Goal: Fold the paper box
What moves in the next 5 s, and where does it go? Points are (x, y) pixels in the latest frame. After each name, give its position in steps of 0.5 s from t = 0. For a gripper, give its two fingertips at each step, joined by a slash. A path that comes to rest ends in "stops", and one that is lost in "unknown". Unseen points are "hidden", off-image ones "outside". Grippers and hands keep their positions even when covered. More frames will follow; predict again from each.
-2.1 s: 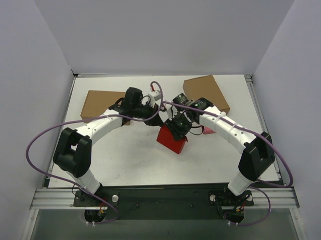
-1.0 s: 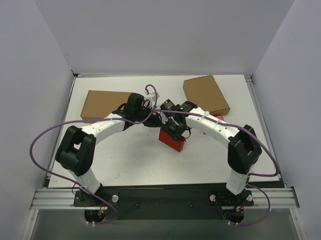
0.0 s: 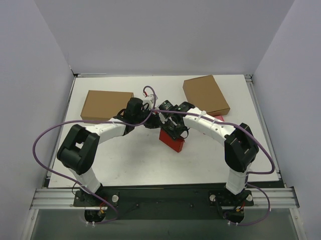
left gripper: (162, 125)/(160, 127) (162, 126)/(160, 128) (162, 127)/(160, 129) (162, 128)/(160, 130) (162, 128)/(160, 130) (162, 129)/(160, 131) stops

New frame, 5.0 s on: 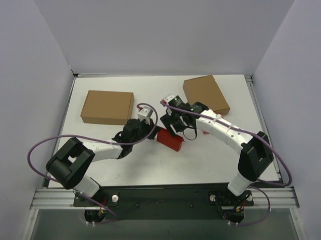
red paper box: (170, 140) (170, 139) (170, 139) (170, 139) (170, 139) (170, 138) (170, 139) (168, 141) (168, 143) (168, 146) (167, 147)
left gripper: (160, 128)/(158, 132) (160, 127)/(158, 132) (160, 127)/(158, 131) (160, 128)/(158, 132) (160, 128)/(158, 132) (160, 128)/(158, 133) (160, 129)/(158, 134) (160, 131)/(157, 136) (160, 132)/(157, 137) (160, 135)/(157, 139) (159, 135)/(156, 140)
right gripper: (172, 136)/(177, 133) (181, 143)/(184, 143) (181, 143)/(184, 143) (182, 141)/(184, 141) (182, 139)/(184, 140) (182, 138)/(184, 138) (181, 137)/(183, 137) (181, 137)/(183, 137) (178, 135)/(181, 135) (170, 137)/(177, 136) (164, 148)/(172, 148)

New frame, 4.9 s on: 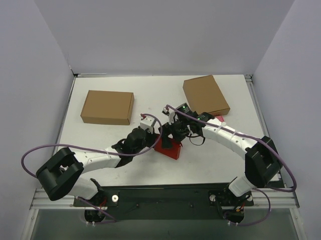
red paper box: (168, 146) (167, 147) (169, 145) (171, 143) (172, 142) stops
left gripper: (160, 135)/(156, 140) (159, 135)/(156, 140) (159, 133)/(157, 137) (160, 131)/(157, 133) (161, 129)/(158, 131) (162, 129)/(160, 131) (164, 130)/(161, 133) stops
right gripper: (164, 148)/(172, 147) (165, 150)/(173, 149) (166, 146)/(174, 148) (168, 141)/(175, 147) (169, 139)/(176, 146) stops

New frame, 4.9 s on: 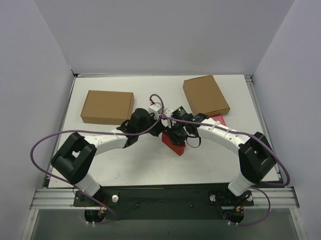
right gripper: (170, 139)/(177, 145) (170, 139)/(177, 145) (170, 138)/(177, 145) (171, 141)/(177, 145) (172, 144)/(179, 146) (179, 144)/(184, 145) (184, 144)/(188, 145) (185, 146)/(188, 146) (185, 146)/(188, 146) (186, 145)/(188, 145) (186, 143)/(188, 143)

